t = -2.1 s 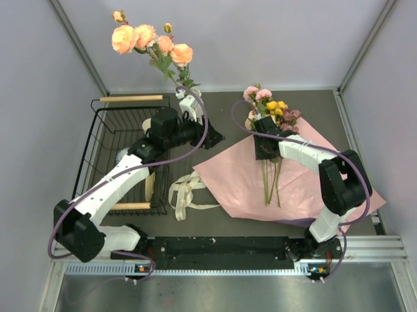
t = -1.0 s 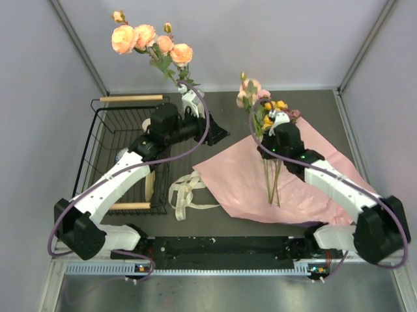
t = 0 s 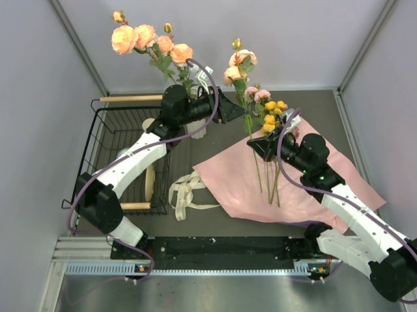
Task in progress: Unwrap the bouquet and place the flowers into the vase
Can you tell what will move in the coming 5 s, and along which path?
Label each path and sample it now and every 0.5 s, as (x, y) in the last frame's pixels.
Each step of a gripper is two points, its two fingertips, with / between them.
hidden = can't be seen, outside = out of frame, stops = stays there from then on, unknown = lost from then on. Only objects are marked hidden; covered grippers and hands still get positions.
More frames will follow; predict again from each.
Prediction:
short peach rose stem: (246, 101) (228, 80) (211, 60) (192, 41) (185, 37) (193, 45) (200, 57) (204, 70) (205, 77) (203, 81) (203, 81)
robot's left gripper: (241, 109)/(248, 110) (246, 111)/(250, 112) (237, 93)/(237, 93) (199, 55)/(199, 55) (187, 35)/(187, 35) (195, 48)/(195, 48) (201, 68)/(201, 68) (198, 73)/(203, 75) (190, 77)/(206, 81) (185, 84)/(205, 89) (207, 108)/(219, 115)
robot's right gripper: (248, 141)/(248, 141) (246, 142)/(247, 142) (246, 141)/(260, 135) (250, 142)/(265, 138) (251, 143)/(267, 138) (252, 143)/(267, 138) (252, 143)/(267, 138) (250, 147)/(266, 144) (253, 149)/(269, 148) (262, 151)/(277, 152) (267, 158)/(272, 159)

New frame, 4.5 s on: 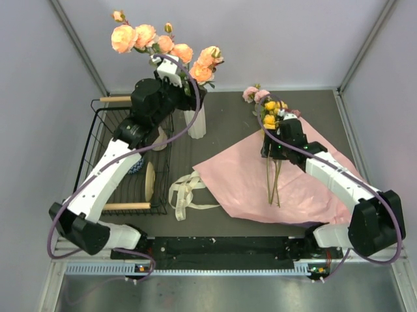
pink rose stem: (263, 133) (263, 133) (264, 121) (266, 89) (260, 72) (246, 71) (217, 68) (166, 49) (160, 39) (160, 35) (159, 34)
robot's left gripper: (185, 85)/(205, 90) (209, 111)/(221, 118) (221, 118)/(229, 125) (221, 119)/(230, 125) (227, 113)/(234, 119) (247, 98)/(254, 101) (252, 86)/(252, 86) (222, 67)/(222, 67) (174, 37)/(174, 37) (175, 35)/(175, 35) (171, 26)/(171, 26)
robot's right gripper: (263, 151)/(277, 153) (267, 159)/(271, 160) (265, 164)/(268, 164) (268, 149)/(268, 149) (264, 133)/(264, 133) (256, 138)/(256, 138) (250, 145)/(250, 145) (253, 143)/(264, 138) (254, 142)/(266, 139) stops

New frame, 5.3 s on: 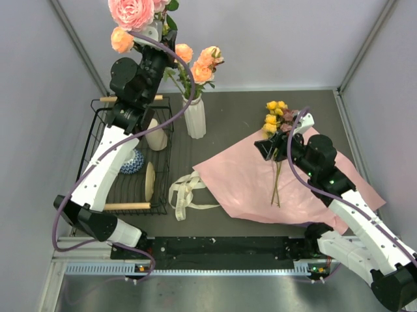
pink rose stem: (160, 34) (173, 49) (179, 61) (180, 66) (172, 67) (159, 70) (156, 76) stops
yellow rose stem: (275, 142) (275, 142) (275, 142) (275, 142) (275, 142) (276, 141) (281, 131) (279, 96) (253, 94) (230, 93) (218, 76)
robot's left gripper: (174, 30)/(174, 30) (184, 53)/(184, 53) (190, 72)/(190, 72) (180, 76)/(194, 78) (183, 81)/(202, 84) (186, 88)/(202, 92) (194, 96)/(208, 101) (217, 102)/(225, 108) (234, 111)/(238, 114) (236, 110)/(236, 110) (233, 103)/(233, 103)
robot's right gripper: (256, 142)/(268, 139) (255, 142)/(268, 139) (255, 142)/(268, 139) (256, 148)/(269, 148) (271, 153)/(283, 155) (276, 167)/(280, 168) (281, 159)/(281, 159) (275, 133)/(276, 133) (242, 147)/(242, 147) (240, 149)/(240, 148) (238, 149)/(246, 142)

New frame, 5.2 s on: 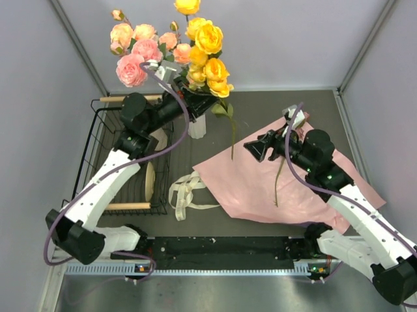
yellow rose stem: (211, 66) (183, 46) (178, 42) (176, 49) (181, 61) (187, 75) (187, 81) (187, 87) (186, 91) stops
robot's left gripper: (220, 94)/(220, 94) (186, 65)/(186, 65) (180, 53)/(180, 53) (179, 56)/(179, 56) (185, 74)/(185, 74) (188, 84)/(188, 84) (178, 91)/(192, 92) (178, 100)/(194, 103) (211, 125)/(219, 136) (223, 128)/(229, 140) (226, 128)/(232, 140)
robot's right gripper: (245, 143)/(257, 137) (248, 141)/(262, 135) (252, 142)/(266, 137) (252, 143)/(266, 137) (251, 143)/(265, 138) (251, 144)/(266, 140) (251, 145)/(266, 143) (273, 146)/(288, 151) (278, 162)/(288, 167) (281, 161)/(281, 161) (285, 138)/(287, 139)

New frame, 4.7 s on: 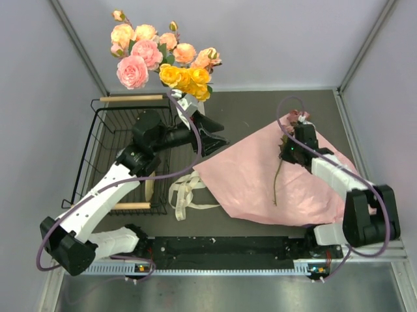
mauve rose stem: (287, 149) (287, 149) (286, 146) (276, 117) (276, 80) (274, 80) (272, 80) (271, 82) (273, 89) (271, 91) (269, 66)
robot's left gripper: (225, 128)/(230, 140) (227, 128)/(233, 140) (226, 129)/(232, 141) (223, 126)/(231, 137) (235, 135)/(239, 144) (245, 144)/(247, 151) (246, 148)/(246, 148) (242, 151)/(242, 151) (240, 157)/(240, 157) (236, 157)/(236, 159) (181, 131)/(191, 138)
robot's right gripper: (280, 155)/(280, 155) (281, 145)/(288, 148) (279, 160)/(280, 161) (268, 136)/(268, 136) (260, 117)/(260, 117) (253, 118)/(253, 118) (250, 118)/(251, 118) (257, 111)/(260, 109) (254, 116)/(255, 114) (253, 116)/(253, 116) (240, 91)/(240, 91)

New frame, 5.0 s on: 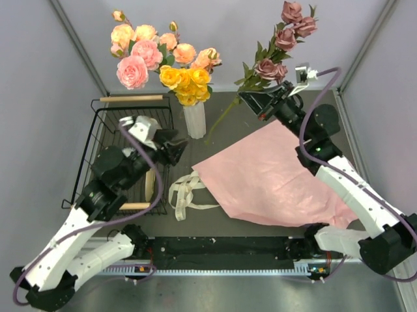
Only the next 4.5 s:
mauve rose stem: (268, 65) (259, 47) (257, 46) (254, 49) (242, 58) (227, 66) (219, 70) (211, 77) stops
robot's left gripper: (180, 131)/(190, 138) (143, 139)/(155, 142) (143, 141)/(156, 144) (146, 141)/(158, 144) (146, 142)/(159, 145) (148, 142)/(160, 145) (148, 143)/(160, 146) (148, 143)/(160, 146) (153, 142)/(165, 145) (163, 137)/(175, 140)
robot's right gripper: (240, 90)/(240, 90) (234, 59)/(234, 59) (232, 52)/(233, 52) (228, 56)/(228, 56) (221, 67)/(222, 67) (209, 79)/(209, 79) (201, 84)/(201, 84) (195, 92)/(201, 91) (208, 106)/(224, 104) (257, 135)/(281, 132)

